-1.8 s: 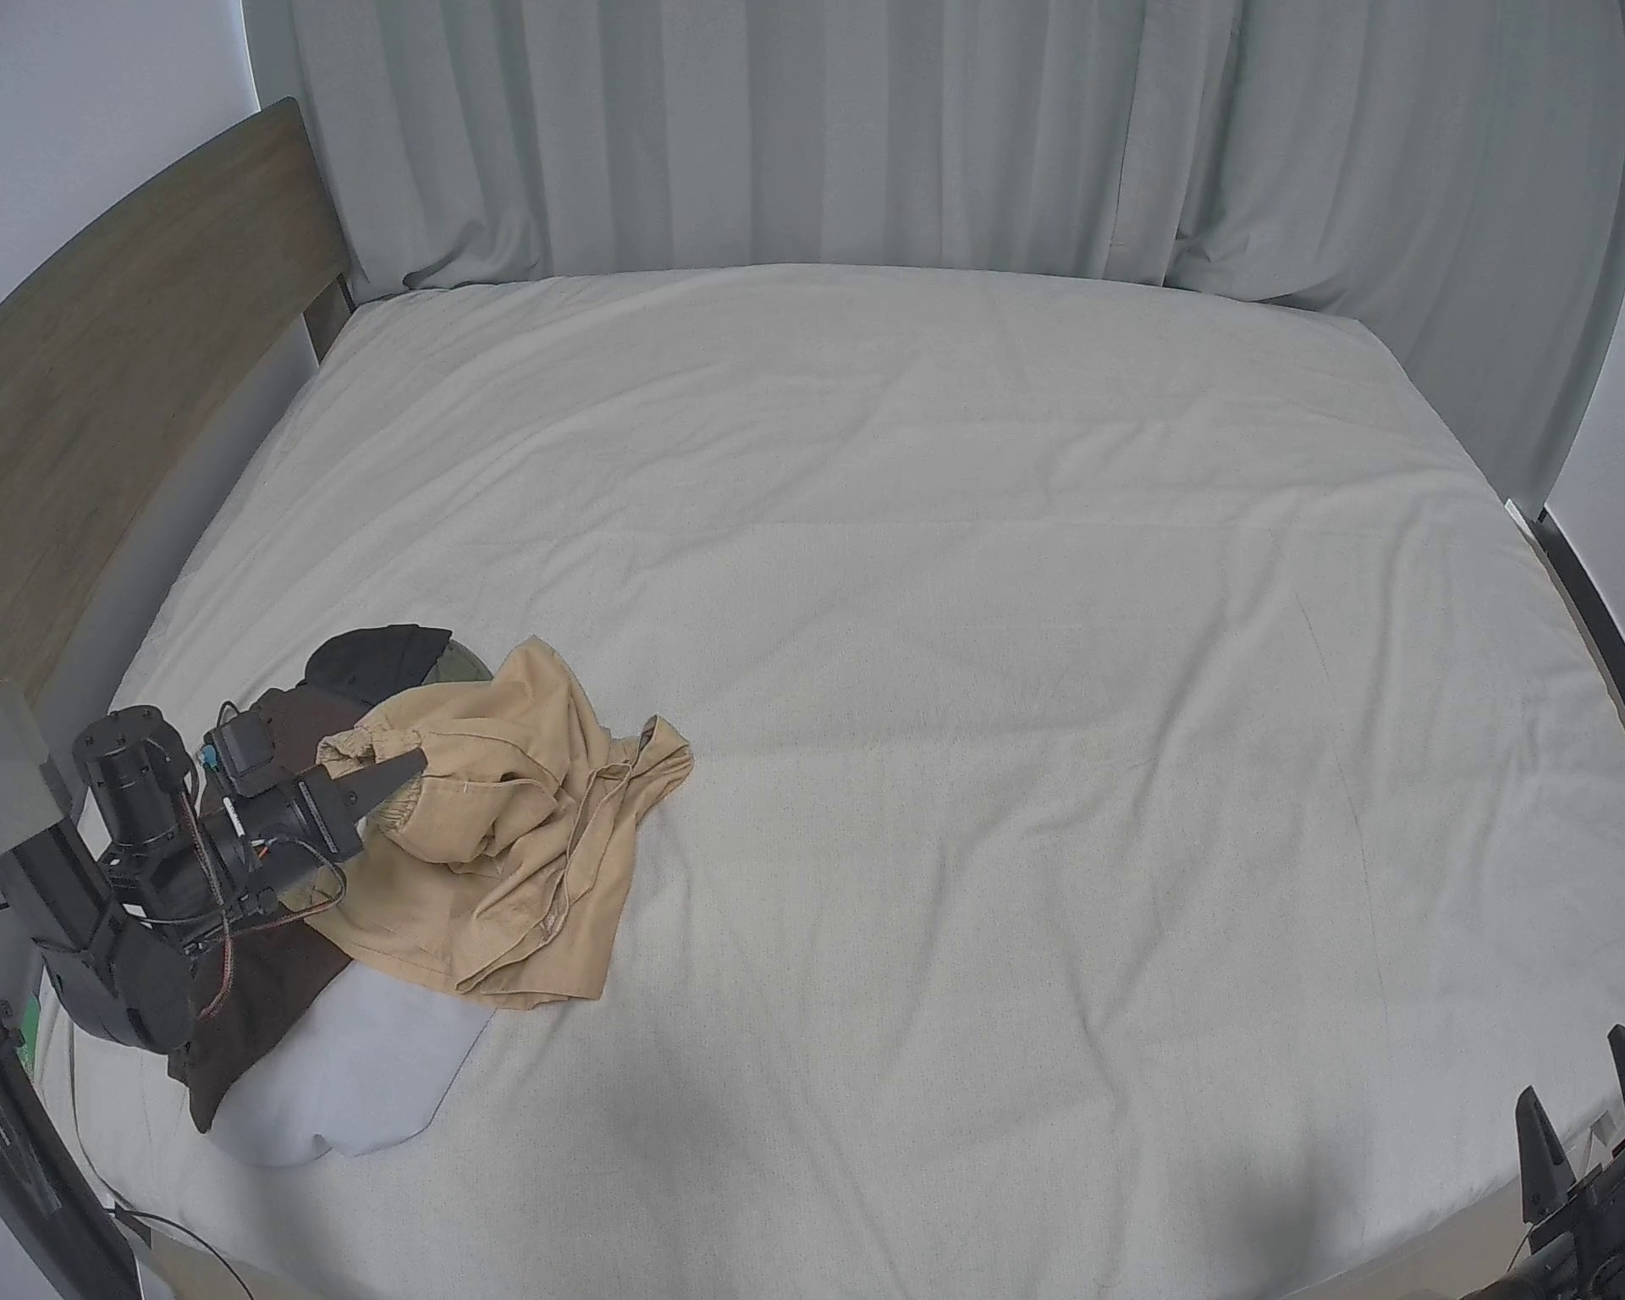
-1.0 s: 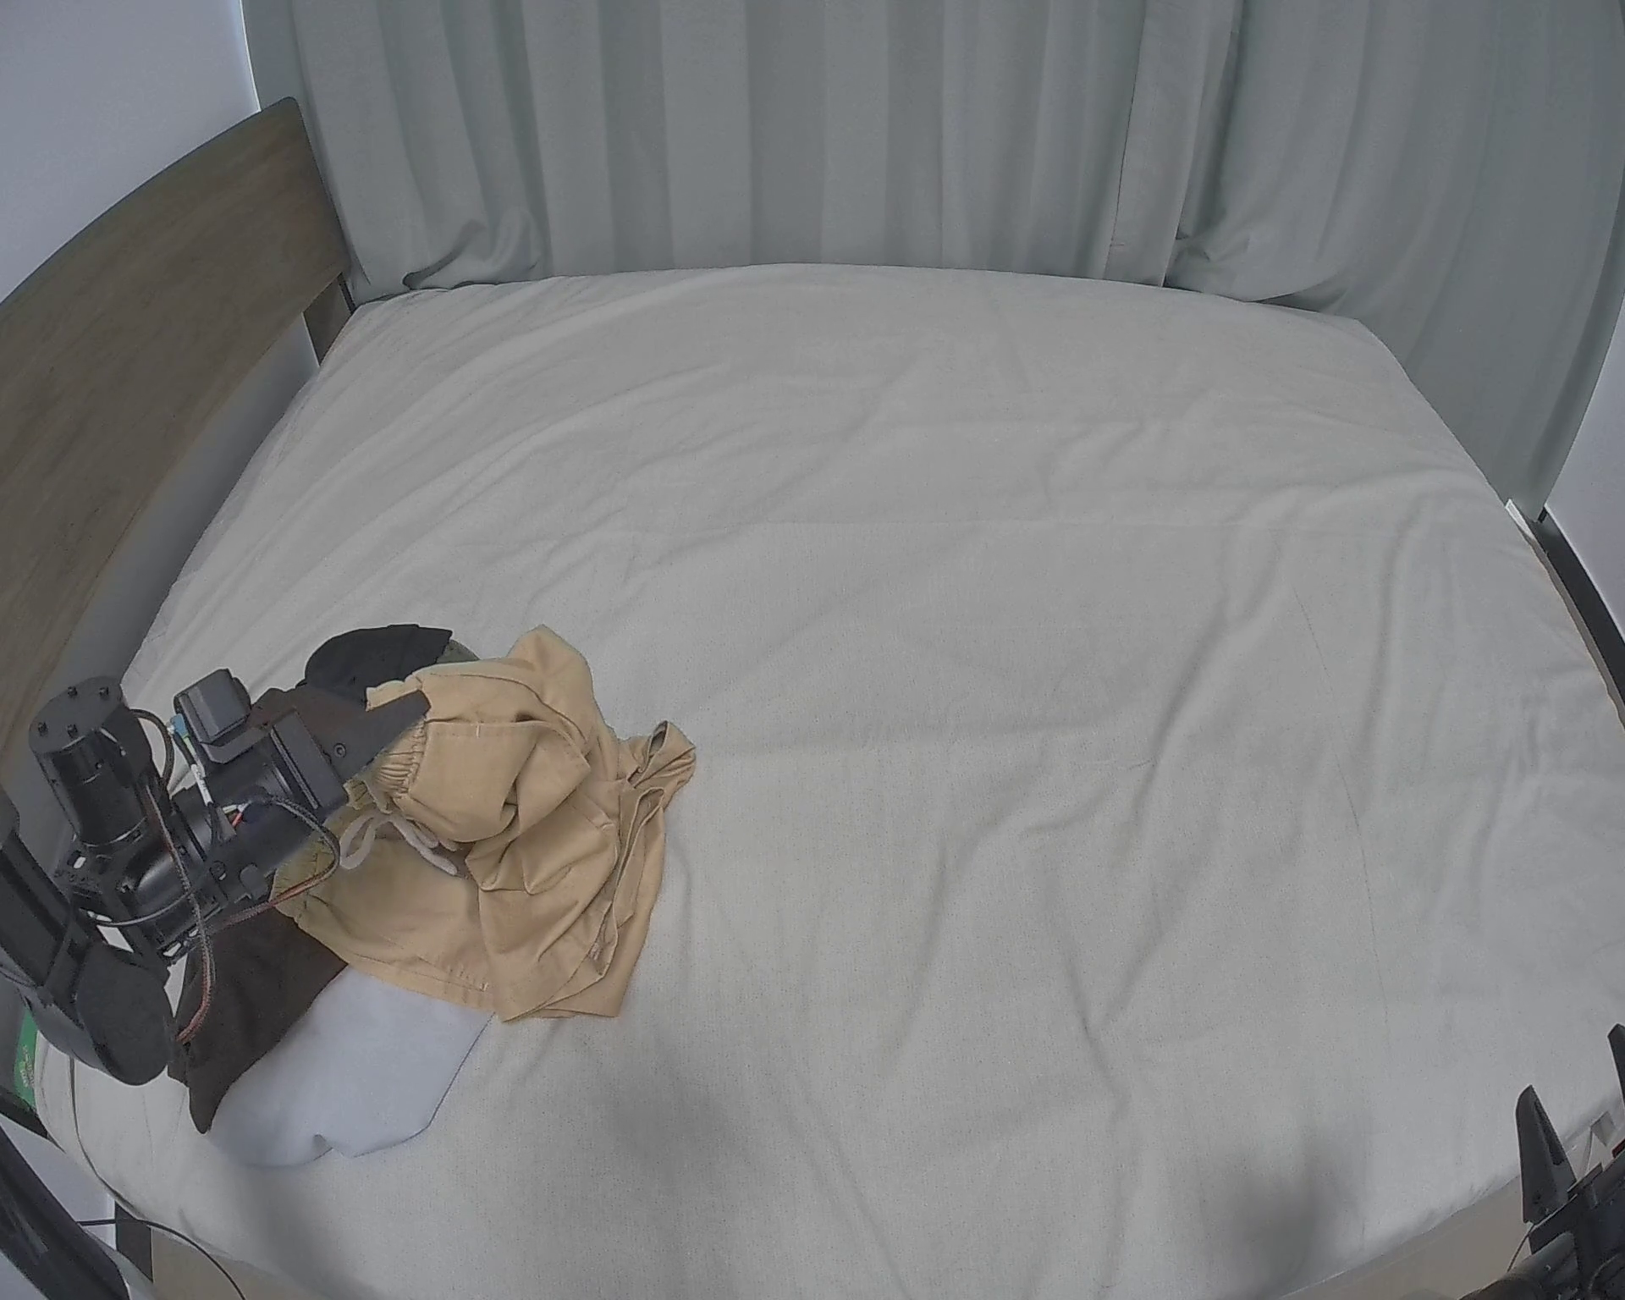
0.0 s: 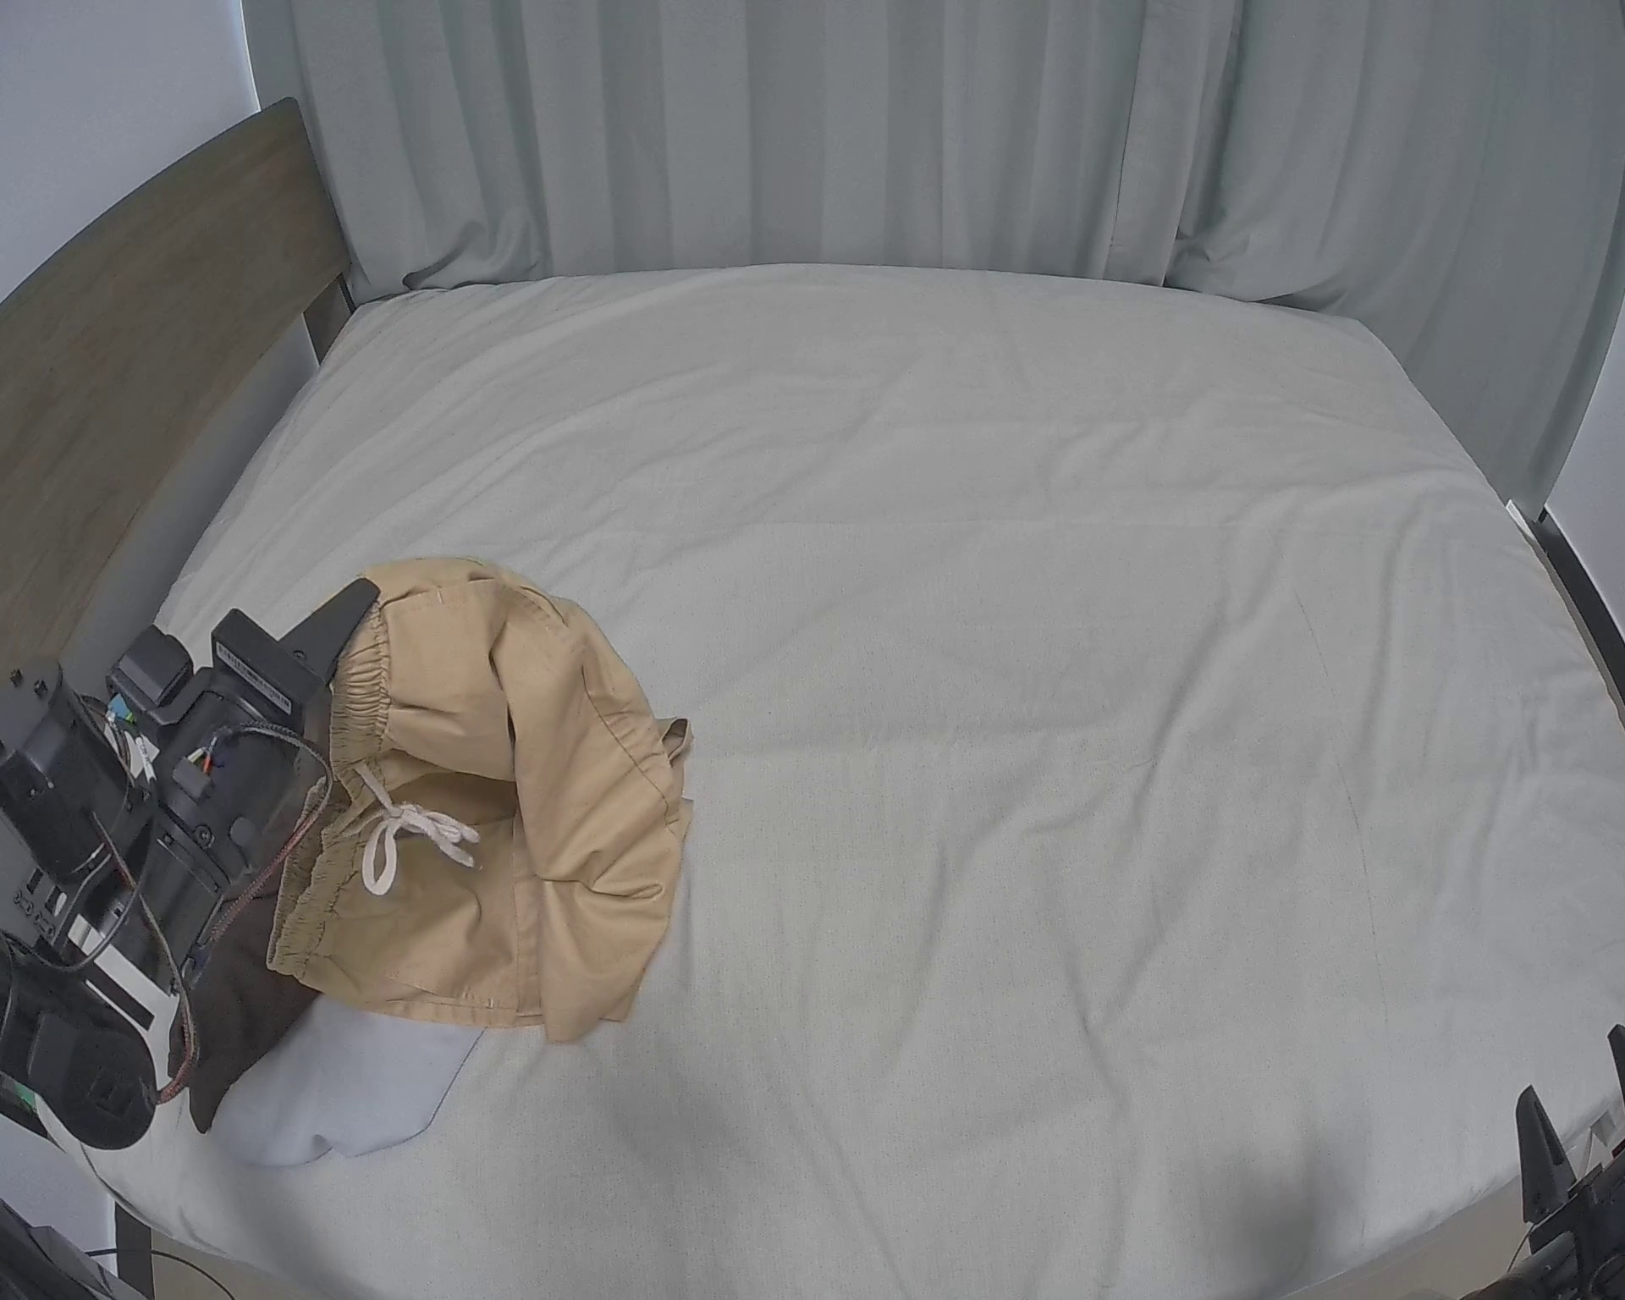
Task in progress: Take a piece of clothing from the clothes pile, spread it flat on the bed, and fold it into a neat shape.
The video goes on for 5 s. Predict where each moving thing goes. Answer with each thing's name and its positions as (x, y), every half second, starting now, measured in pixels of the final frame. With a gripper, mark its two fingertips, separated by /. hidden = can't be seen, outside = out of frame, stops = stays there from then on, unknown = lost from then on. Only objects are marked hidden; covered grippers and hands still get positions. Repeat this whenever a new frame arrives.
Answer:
tan drawstring shorts: (487, 810) (513, 799) (528, 782) (556, 818) (772, 889) (1178, 868) (962, 929) (910, 961) (891, 967) (873, 980) (861, 978)
robot's left gripper: (369, 601)/(371, 595) (338, 518)/(338, 510) (307, 445)/(305, 435) (469, 567)/(471, 559) (997, 703)/(1005, 697) (1229, 365)/(1233, 351) (936, 643)/(942, 637) (725, 752)/(730, 750) (632, 757)/(637, 757) (575, 810)/(580, 811) (552, 807)/(557, 808)

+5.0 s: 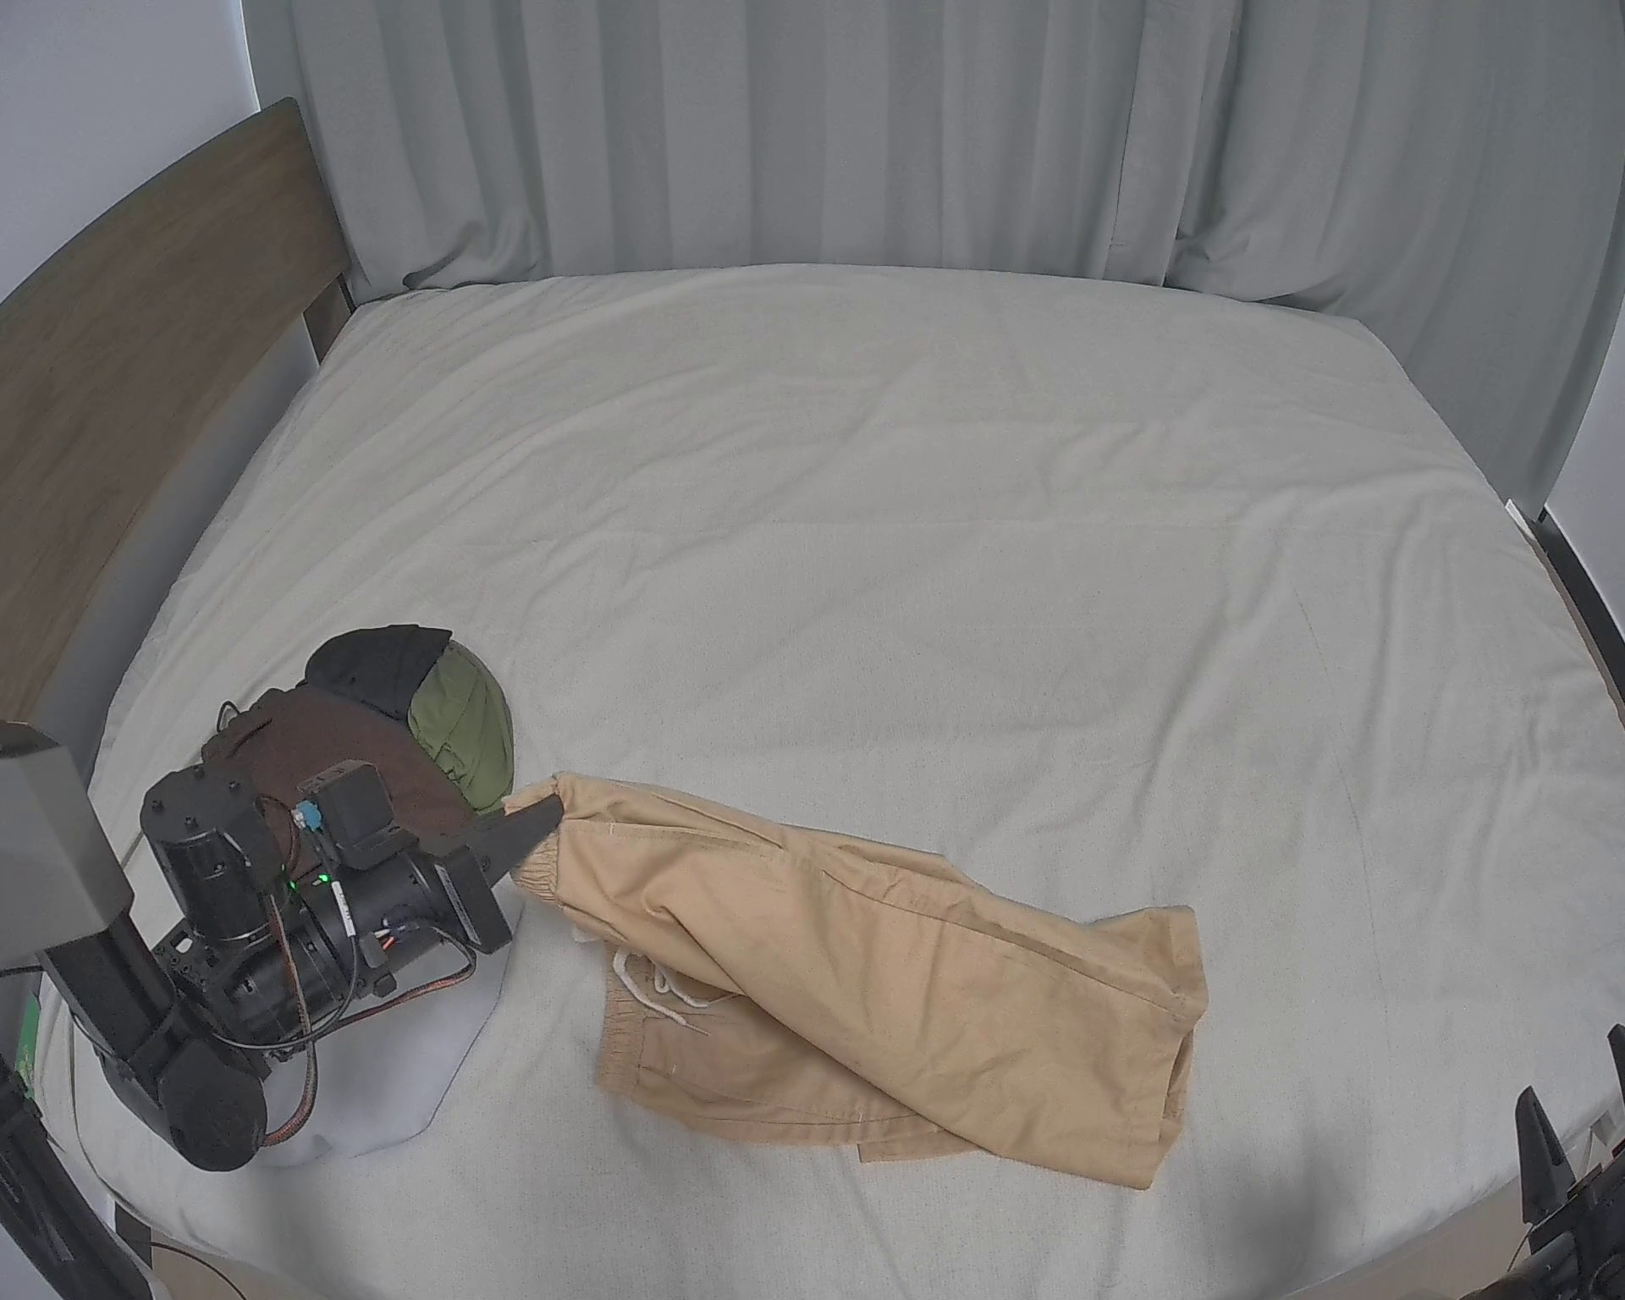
robot's right gripper: (1529, 1089)/(1614, 1029) (1529, 1089)/(1614, 1029) (1528, 1089)/(1614, 1029) outside (1531, 999)/(1601, 911) (1418, 1058)/(1479, 963) (1338, 1066)/(1394, 969) (1292, 1015)/(1349, 966) (1250, 1010)/(1314, 978) (1205, 1015)/(1272, 997) (1158, 1012)/(1225, 1000)

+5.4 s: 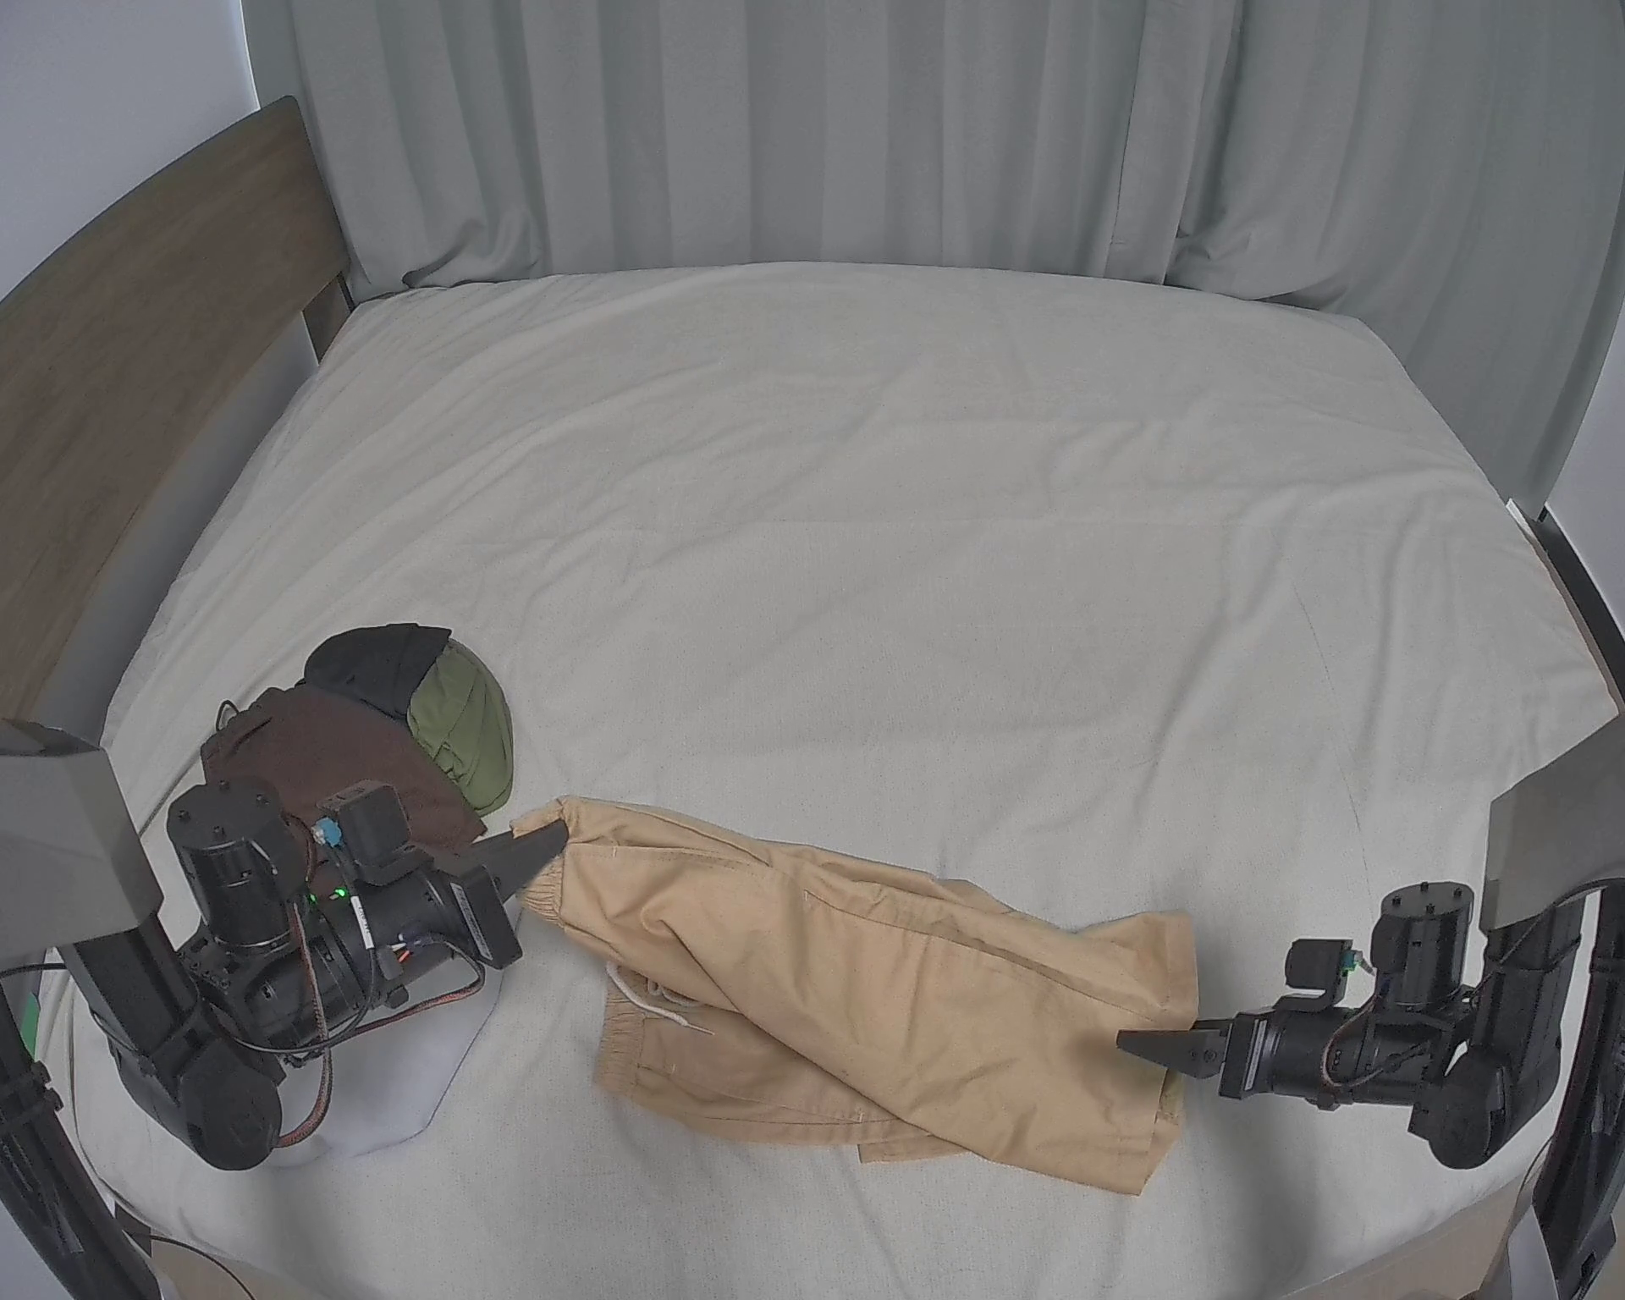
tan drawstring shorts: (861, 985) (861, 985) (862, 985) (863, 985) (860, 982) (856, 978) (856, 978) (856, 975) (845, 947) (845, 906) (851, 889)
robot's left gripper: (558, 832)/(563, 833) (558, 832)/(564, 833) (558, 833)/(563, 834) (556, 832)/(562, 833) (542, 823)/(547, 824) (542, 823)/(547, 824) (542, 823)/(547, 824) (542, 821)/(548, 821) (523, 744)/(528, 745) (487, 699)/(491, 699) (488, 682)/(492, 683)
robot's right gripper: (1122, 1033)/(1189, 1022) (1087, 1040)/(1154, 1026) (1089, 1028)/(1154, 1005) (1118, 1002)/(1135, 996) (1167, 931)/(1170, 930) (1123, 939)/(1182, 932) (1084, 948)/(1148, 939) (1114, 938)/(1117, 938) (1115, 846)/(1119, 845) (1124, 729)/(1127, 728) (1148, 682)/(1151, 681)

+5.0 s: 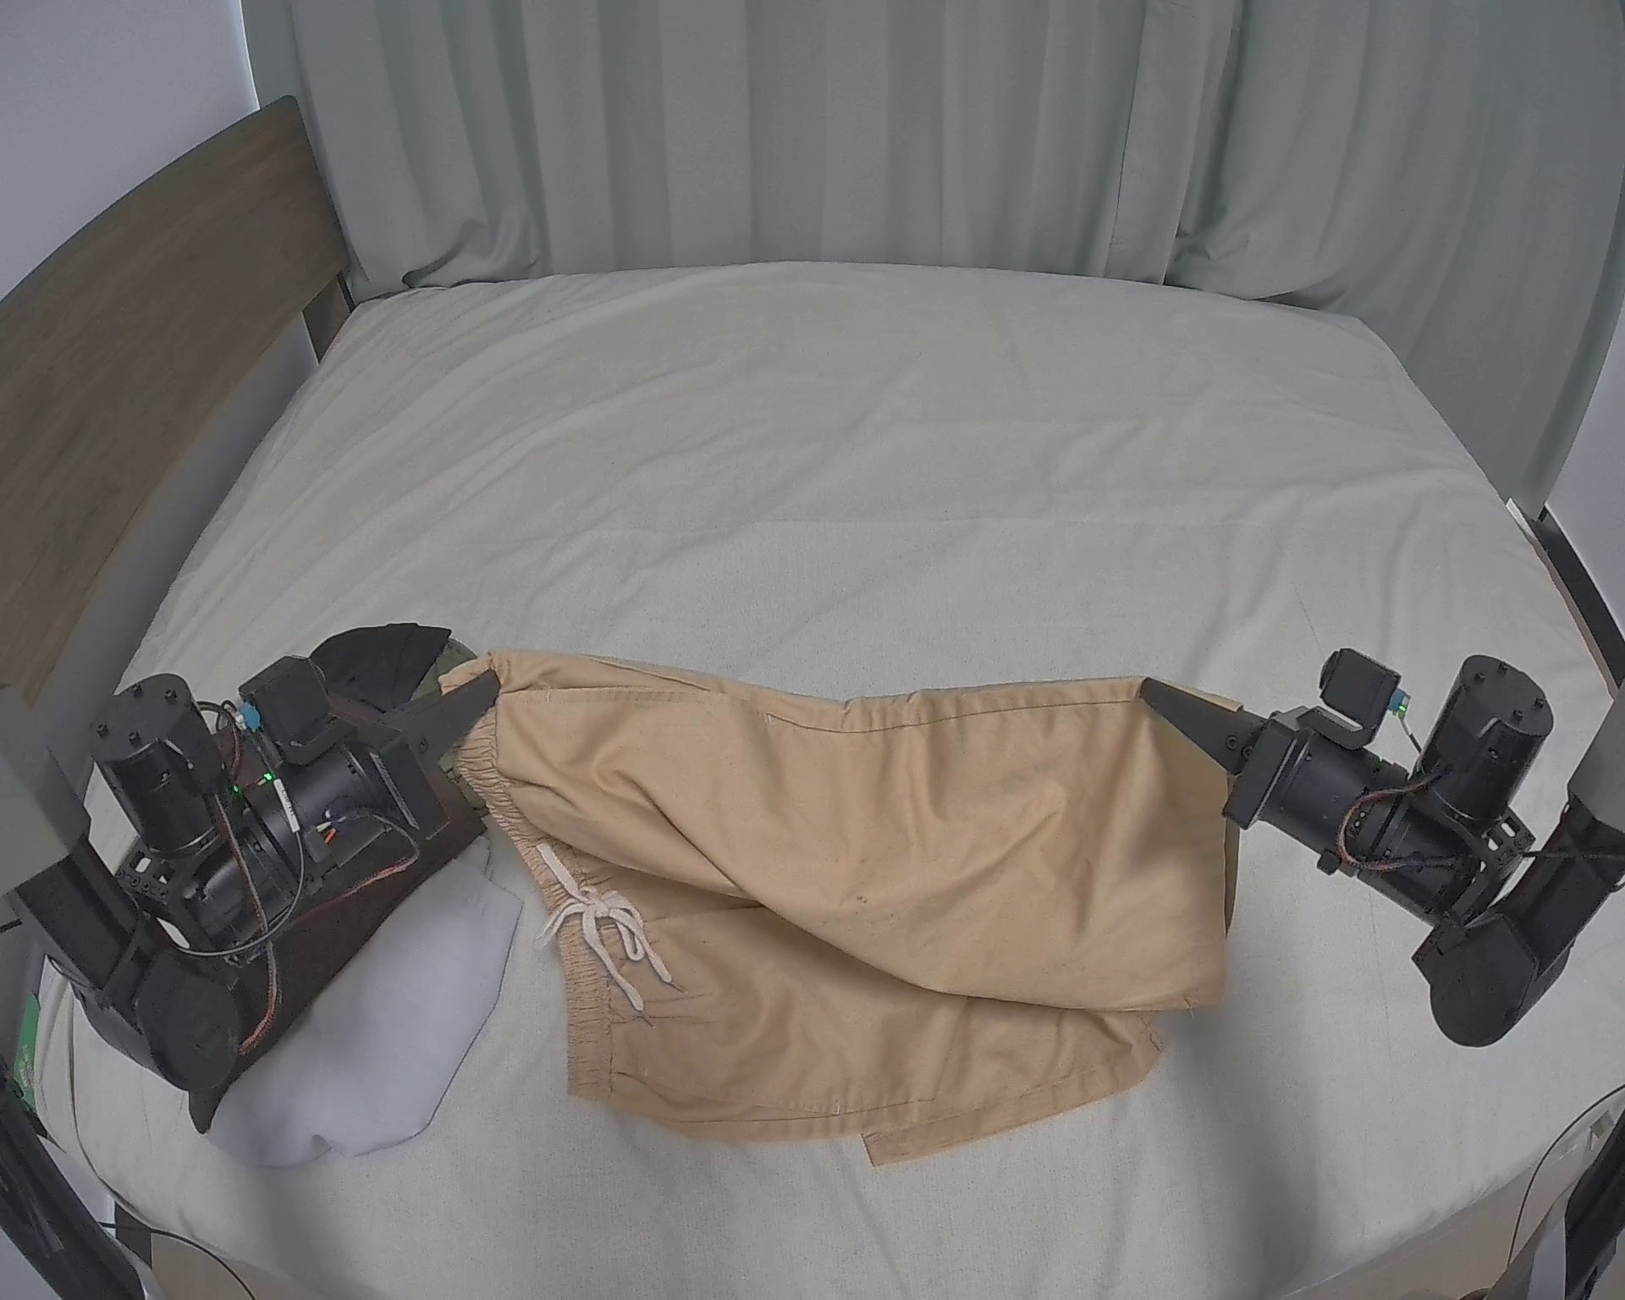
tan drawstring shorts: (851, 889) (853, 869) (856, 852) (858, 844) (858, 834) (858, 822) (856, 814) (850, 811) (845, 817) (837, 849) (833, 871)
robot's left gripper: (488, 682)/(492, 683) (489, 677)/(493, 678) (478, 665)/(483, 666) (470, 659)/(474, 660) (477, 661)/(481, 661) (494, 643)/(498, 643) (514, 634)/(519, 634) (534, 624)/(538, 623) (542, 628)/(546, 627) (523, 653)/(587, 613) (508, 719)/(575, 677)
robot's right gripper: (1148, 682)/(1151, 681) (1186, 644)/(1189, 644) (1210, 627)/(1213, 627) (1228, 617)/(1230, 618) (1216, 604)/(1219, 605) (1186, 562)/(1189, 562) (1159, 534)/(1162, 534) (1133, 518)/(1136, 518) (1120, 531)/(1123, 531) (1090, 555)/(1147, 563) (1118, 679)/(1179, 685)

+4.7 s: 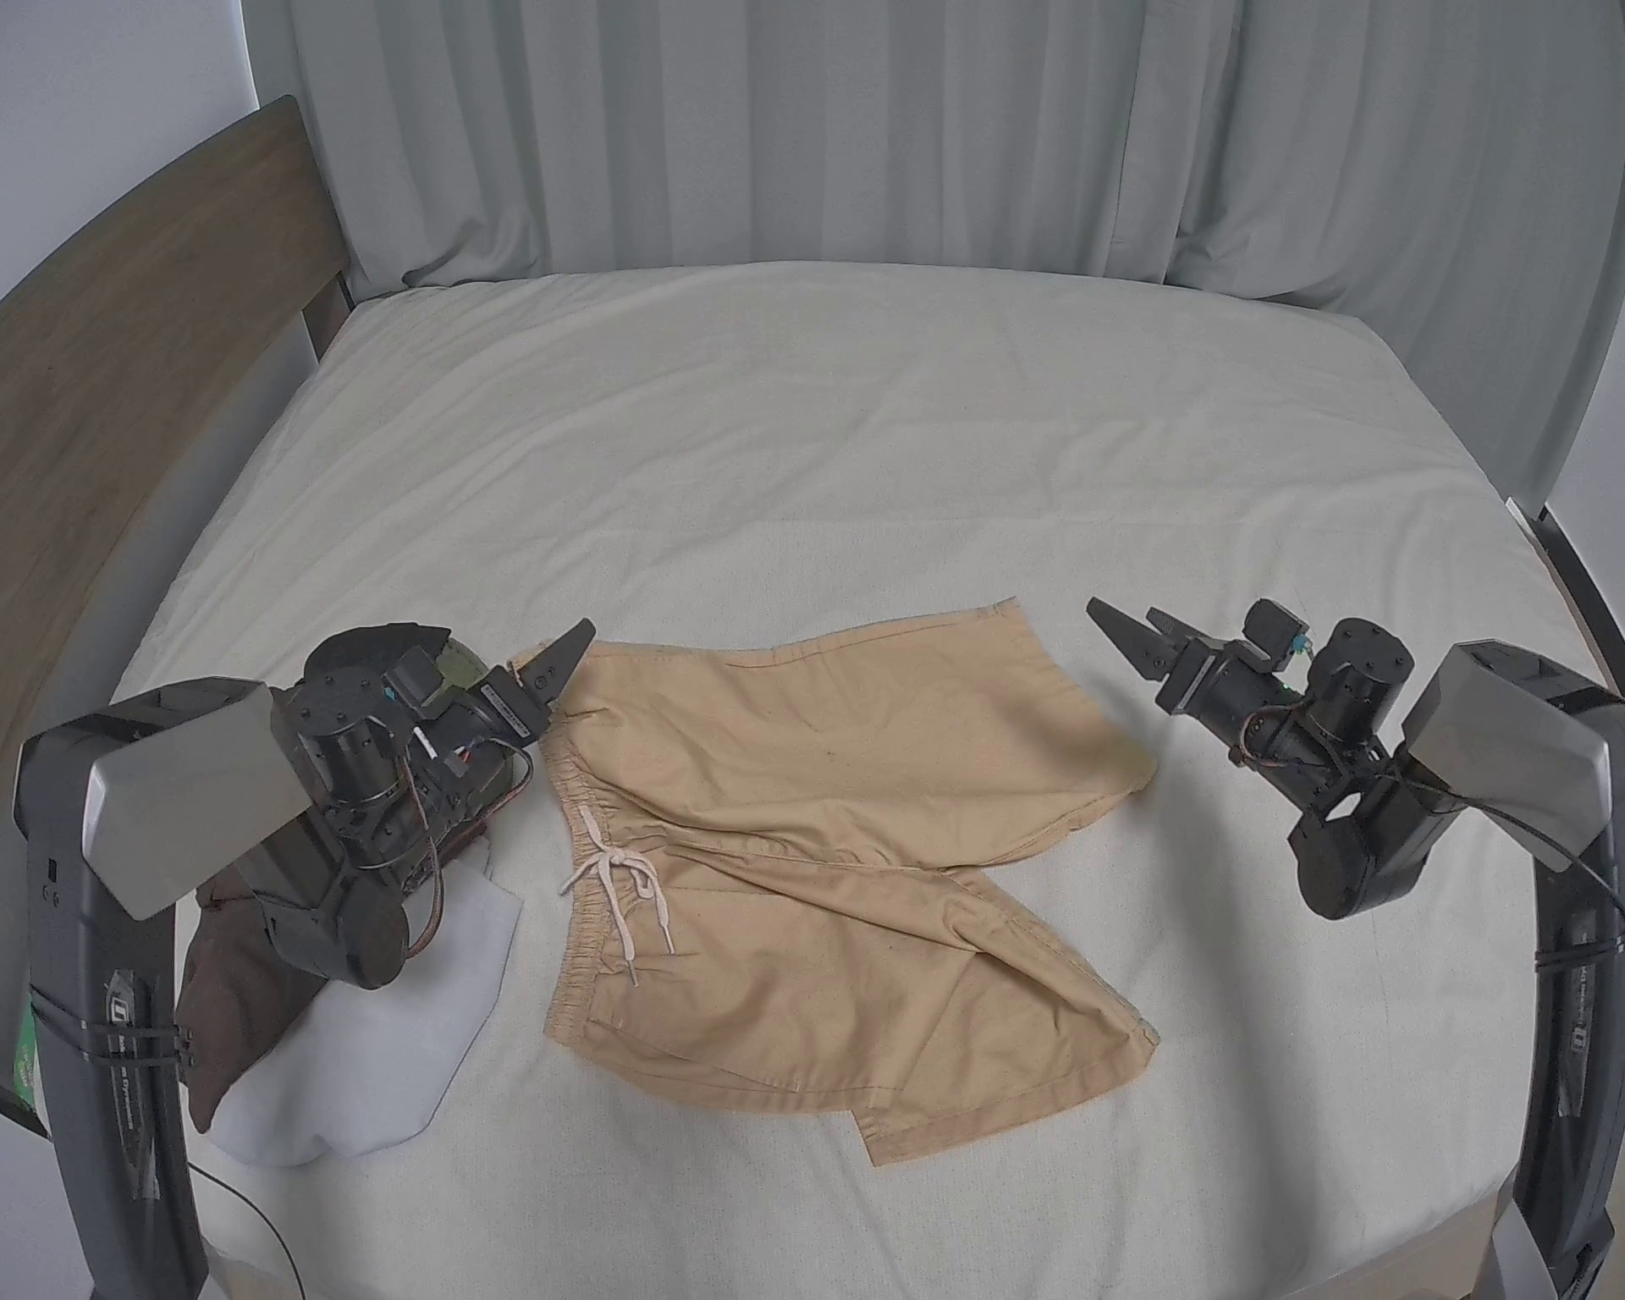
robot's left gripper: (525, 674)/(590, 633) (480, 735)/(547, 695) (446, 746)/(517, 747) (449, 791)/(519, 860) (432, 803)/(499, 902) (445, 830)/(511, 925) (448, 834)/(514, 927) stops
robot's right gripper: (1095, 602)/(1153, 611) (1139, 721)/(1203, 718) (1148, 787)/(1215, 771) (1136, 827)/(1205, 810) (1132, 880)/(1202, 860) (1126, 973)/(1198, 954) (1114, 1041)/(1187, 1026) (1099, 1068)/(1171, 1059) (1076, 1051)/(1144, 1057) (1087, 1011)/(1150, 1019) (1093, 1015)/(1156, 1023)

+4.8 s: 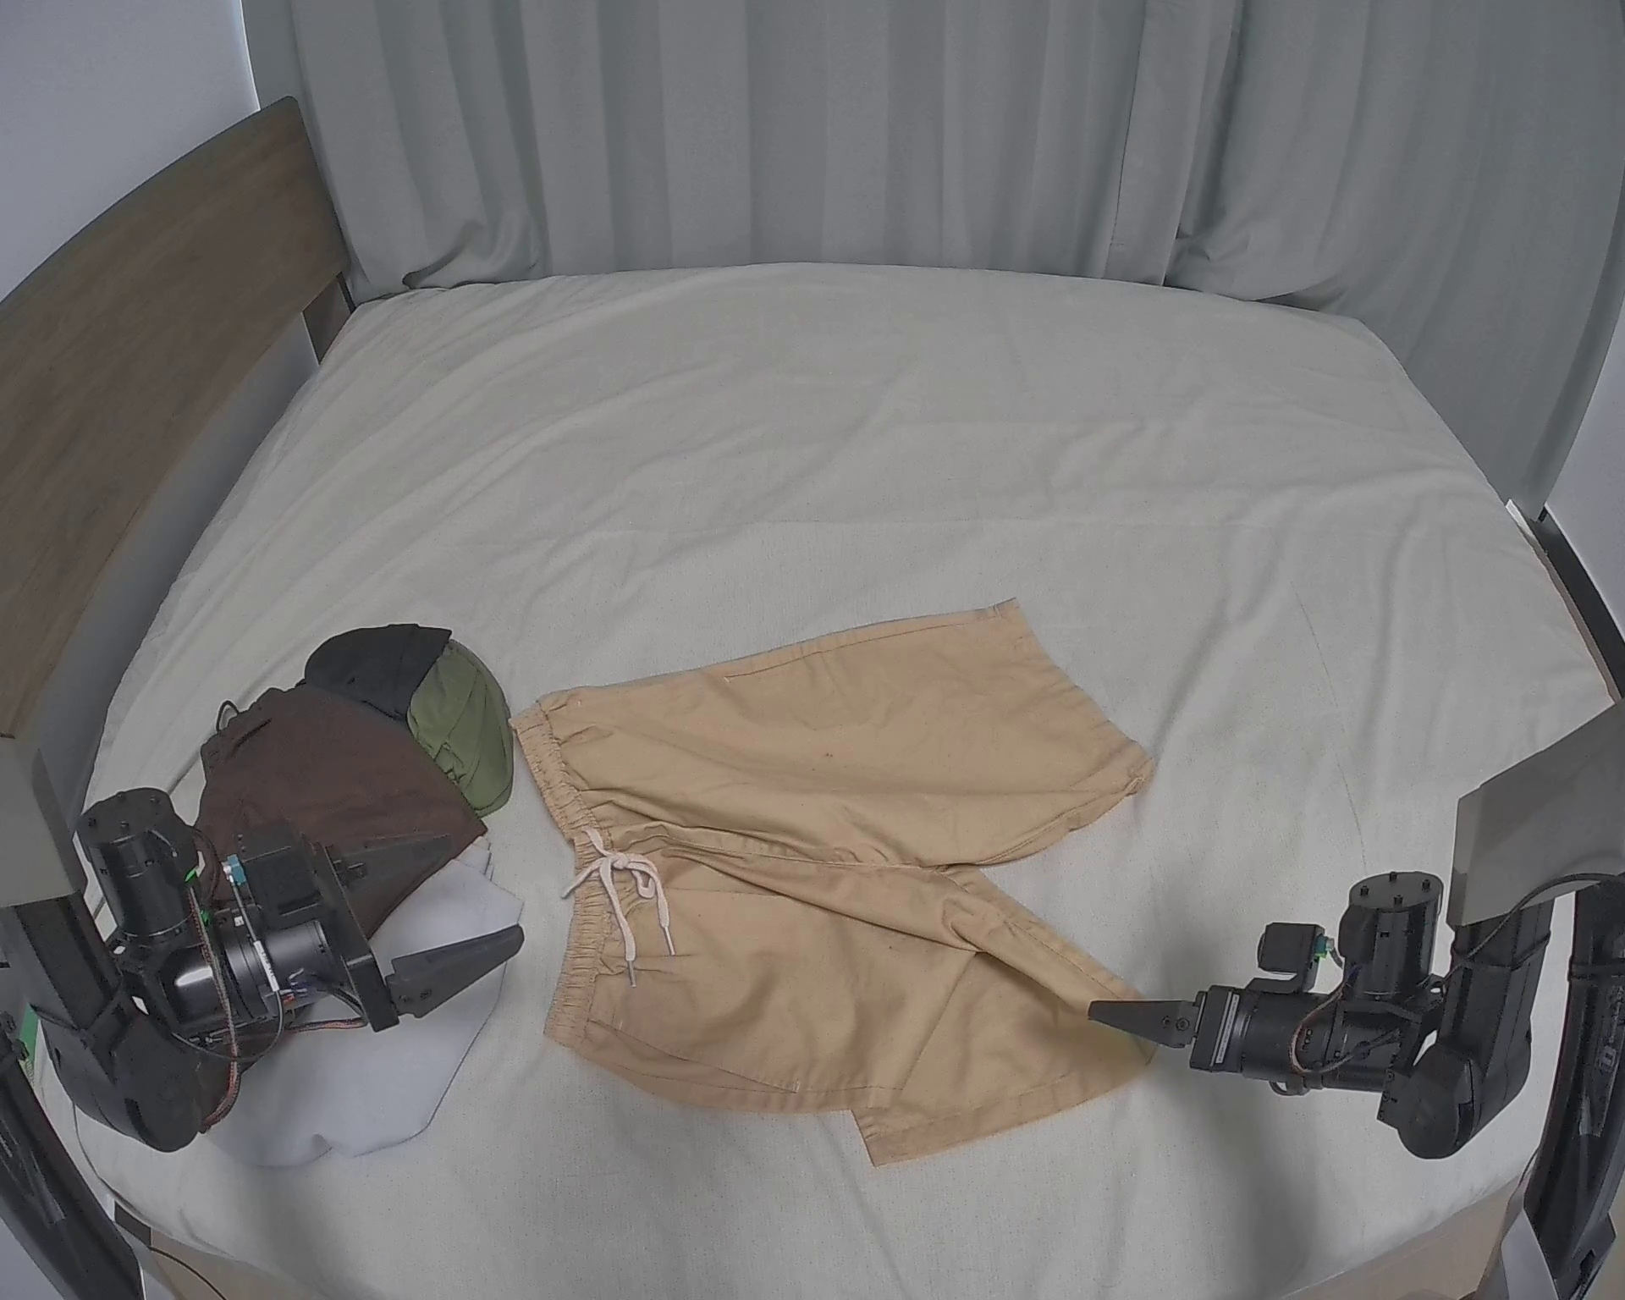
robot's right gripper: (1094, 1005)/(1157, 1013) (1091, 1028)/(1155, 1037) (1126, 1034)/(1130, 1035) (1152, 975)/(1155, 976) (1170, 922)/(1174, 922) (1172, 864)/(1177, 864) (1169, 815)/(1173, 815) (1154, 796)/(1158, 796) (1126, 800)/(1179, 794) (1125, 899)/(1196, 881) (1113, 1000)/(1182, 967)

